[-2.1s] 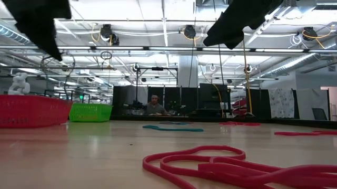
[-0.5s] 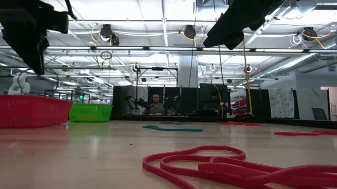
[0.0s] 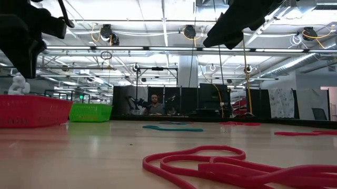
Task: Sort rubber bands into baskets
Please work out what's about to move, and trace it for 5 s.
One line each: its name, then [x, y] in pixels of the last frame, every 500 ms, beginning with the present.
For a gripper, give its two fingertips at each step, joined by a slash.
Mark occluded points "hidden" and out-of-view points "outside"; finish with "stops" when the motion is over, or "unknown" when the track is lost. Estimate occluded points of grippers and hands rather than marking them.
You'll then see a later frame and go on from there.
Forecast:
teal rubber band: [173, 129] [173, 129] [173, 129] [173, 129] [173, 129] [170, 102] [169, 87] [171, 93] [163, 89] [155, 85] [83, 72]
robot's left gripper: [33, 78]/[29, 78] [35, 78]/[29, 78] [113, 28]/[106, 18] [121, 21]/[115, 11] [121, 24]/[115, 15] [120, 37]/[113, 30] [142, 49]/[135, 44] [159, 58]/[154, 54] [157, 55]/[155, 53] [147, 47]/[146, 47] [85, 43]/[85, 43]
robot's right gripper: [209, 38]/[205, 45] [209, 38]/[205, 45] [190, 77]/[190, 80] [177, 107]/[178, 108] [185, 139]/[186, 138] [179, 106]/[179, 106] [164, 55]/[164, 55] [164, 46]/[164, 46] [161, 42]/[161, 42] [167, 55]/[166, 59] [179, 72]/[178, 77]

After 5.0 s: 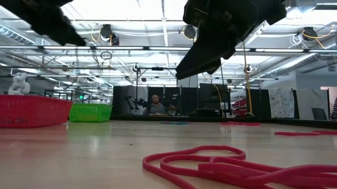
teal rubber band: [83, 72] [35, 75] [24, 86] [18, 97] hidden hidden hidden hidden hidden hidden hidden
blue rubber band: [174, 123] [174, 123] [174, 123] [174, 123] [174, 123] [174, 123] [174, 123] [174, 123] [176, 117] [170, 68] [171, 44]
robot's left gripper: [85, 43]/[85, 43] [48, 48]/[48, 48] [39, 71]/[39, 71] [25, 84]/[24, 84] [26, 86]/[23, 84] [98, 46]/[96, 43] [111, 45]/[110, 44] [119, 41]/[117, 38] [117, 43]/[113, 39] [123, 42]/[119, 38] [136, 36]/[131, 37]
robot's right gripper: [179, 72]/[178, 77] [179, 73]/[178, 78] [176, 76]/[176, 80] [176, 77]/[176, 81] [173, 82]/[174, 86] [180, 101]/[183, 102] [178, 108]/[178, 108] [177, 130]/[178, 130] [181, 116]/[181, 116] [169, 56]/[169, 56] [168, 29]/[168, 29]

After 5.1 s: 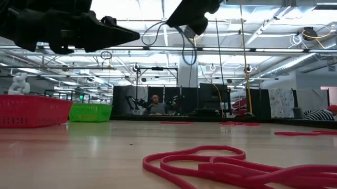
blue rubber band: [172, 41] [171, 52] [171, 52] [163, 54] [110, 58] [40, 77] [23, 90] hidden hidden hidden hidden
robot's left gripper: [139, 35]/[134, 36] [158, 38]/[154, 38] [169, 43]/[168, 42] [169, 43]/[169, 43] [115, 44]/[115, 44] [34, 65]/[34, 65] [20, 85]/[19, 85] [24, 84]/[19, 84] [74, 34]/[66, 22] outside outside
robot's right gripper: [169, 25]/[169, 25] [167, 34]/[167, 34] [167, 34]/[167, 34] [171, 37]/[171, 38] [196, 53]/[195, 58] [202, 52]/[199, 56] [214, 44]/[208, 49] [220, 42]/[213, 48] [222, 39]/[216, 47] [257, 5]/[247, 21] outside/[260, 12]

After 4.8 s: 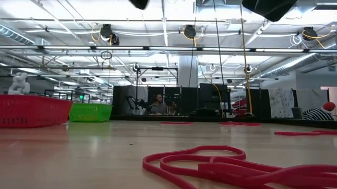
red rubber band: [266, 173] [266, 173] [265, 174] [245, 126] [156, 81] [29, 59] hidden hidden hidden hidden hidden
red rubber band: [201, 167] [201, 167] [206, 168] [210, 169] stops
robot's left gripper: outside [234, 77]/[246, 67] [225, 154]/[234, 173] [255, 40]/[255, 40] outside outside outside outside outside outside [77, 38]/[65, 33]
robot's right gripper: outside/[260, 13] outside outside/[258, 0] outside outside/[262, 0] outside outside outside outside outside [240, 73]/[241, 72]

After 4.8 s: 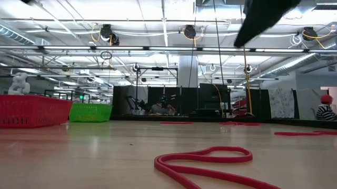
robot's left gripper: [31, 2]/outside [111, 48]/[101, 43] [107, 10]/[97, 0] outside [103, 0]/outside [105, 2]/outside outside stops
robot's right gripper: [237, 45]/[236, 47] [231, 86]/[232, 85] [213, 91]/[215, 90] [215, 103]/[217, 103] [225, 123]/[227, 123] [230, 126]/[232, 126] [235, 128]/[235, 128] [207, 83]/[207, 83] [207, 76]/[207, 76] [223, 108]/[226, 106] [246, 125]/[252, 123]

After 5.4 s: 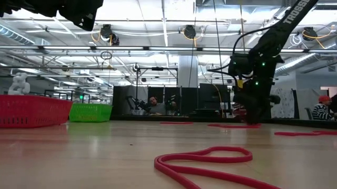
red rubber band: [249, 124] [249, 119] [235, 108] [193, 81] [192, 67] [191, 67] [171, 62] [72, 40] [46, 66] [27, 67] hidden
robot's left gripper: outside outside outside [138, 18]/[133, 11] [178, 19]/outside [185, 34]/[188, 26] [178, 26]/[178, 26] [87, 3]/[87, 3] [50, 46]/[50, 46] [36, 33]/[36, 33] outside
robot's right gripper: [259, 131]/[263, 129] [256, 123]/[256, 123] [237, 95]/[237, 95] [202, 42]/[202, 42] [190, 25]/[190, 25] [191, 24]/[191, 24] [189, 26]/[188, 31] [192, 22]/[190, 36] [199, 14]/[194, 30] [199, 15]/[194, 30] [204, 10]/[198, 26]

